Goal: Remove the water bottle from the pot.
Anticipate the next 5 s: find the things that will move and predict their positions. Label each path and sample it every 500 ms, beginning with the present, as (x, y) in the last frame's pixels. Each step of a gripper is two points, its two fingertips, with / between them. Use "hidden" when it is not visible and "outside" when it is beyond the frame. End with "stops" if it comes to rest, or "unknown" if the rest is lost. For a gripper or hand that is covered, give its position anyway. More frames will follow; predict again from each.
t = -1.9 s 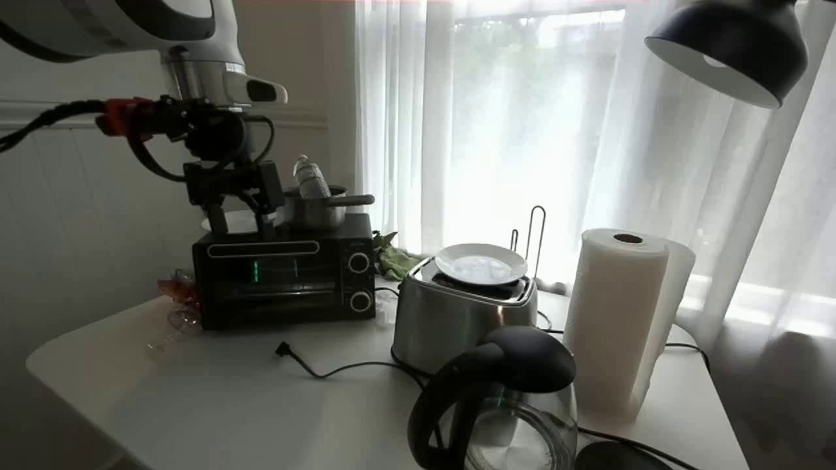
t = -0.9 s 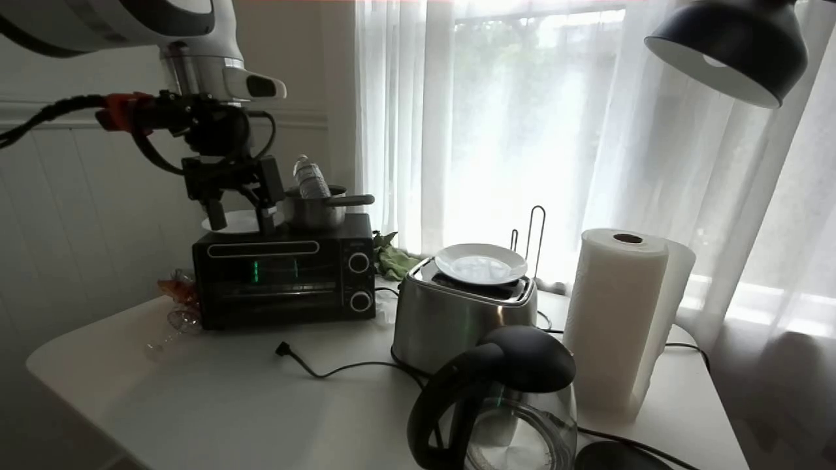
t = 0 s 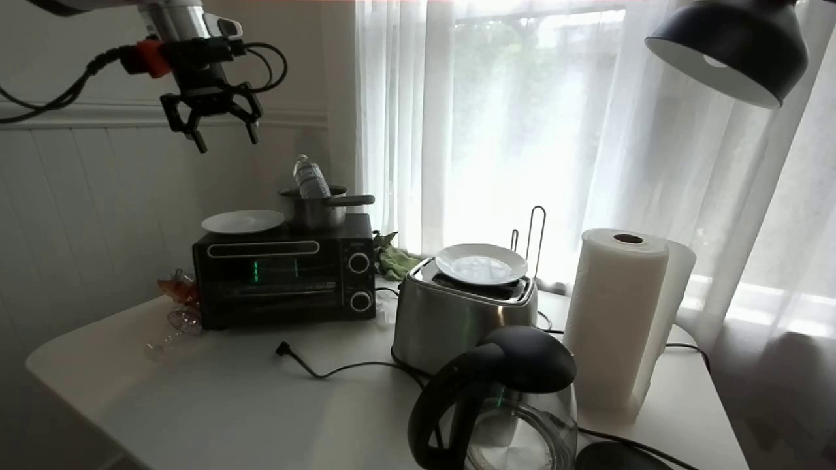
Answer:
clear plastic water bottle: (315, 191) (315, 191) (315, 191) (315, 191) (315, 191) (315, 191) (315, 191) (321, 169) (329, 138) (357, 105) (400, 121)
gripper: (255, 143)/(209, 152) (274, 134)/(234, 142) (279, 135)/(241, 143) (308, 144)/(272, 153) (315, 150)/(282, 160) (318, 155)/(293, 164) (312, 160)/(301, 164) (317, 139)/(306, 142) (328, 98)/(317, 102) (363, 61)/(353, 64) (411, 78)/(402, 80)

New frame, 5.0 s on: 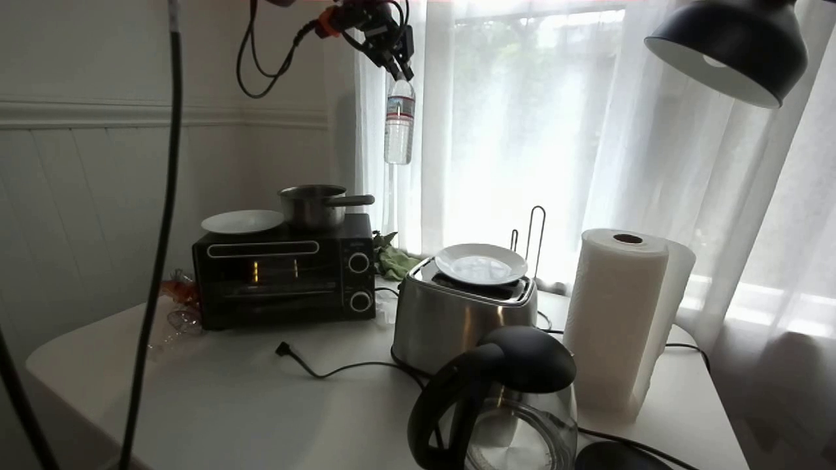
clear plastic water bottle: (400, 121) (421, 172) (437, 213) (436, 237) (433, 244) (428, 248) (422, 247) (426, 247) (436, 249) stops
gripper: (411, 78)/(402, 80) (434, 135)/(426, 135) (453, 174)/(445, 172) (453, 204)/(445, 200) (448, 206)/(440, 202) (449, 219)/(441, 215) (441, 219)/(433, 215) (439, 203)/(430, 199) (451, 205)/(442, 202) (452, 218)/(442, 215) (449, 224)/(439, 221)

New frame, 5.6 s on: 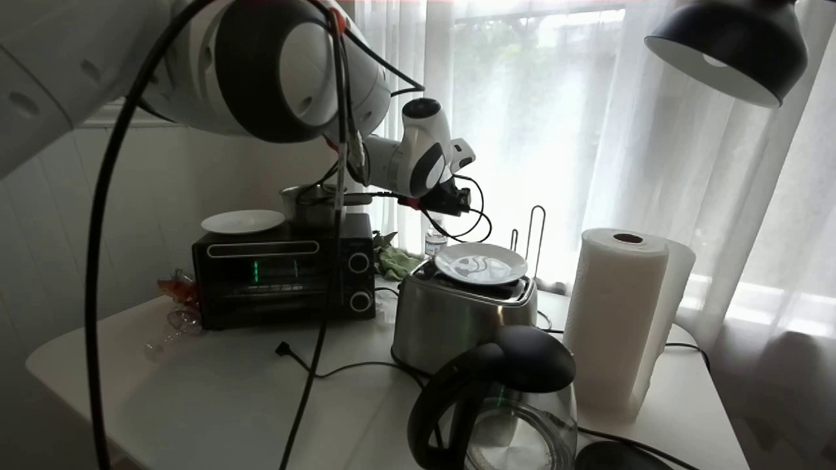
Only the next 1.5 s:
gripper: (459, 215)/(433, 210) (462, 193)/(430, 190) (448, 168)/(413, 172) (440, 140)/(396, 146)

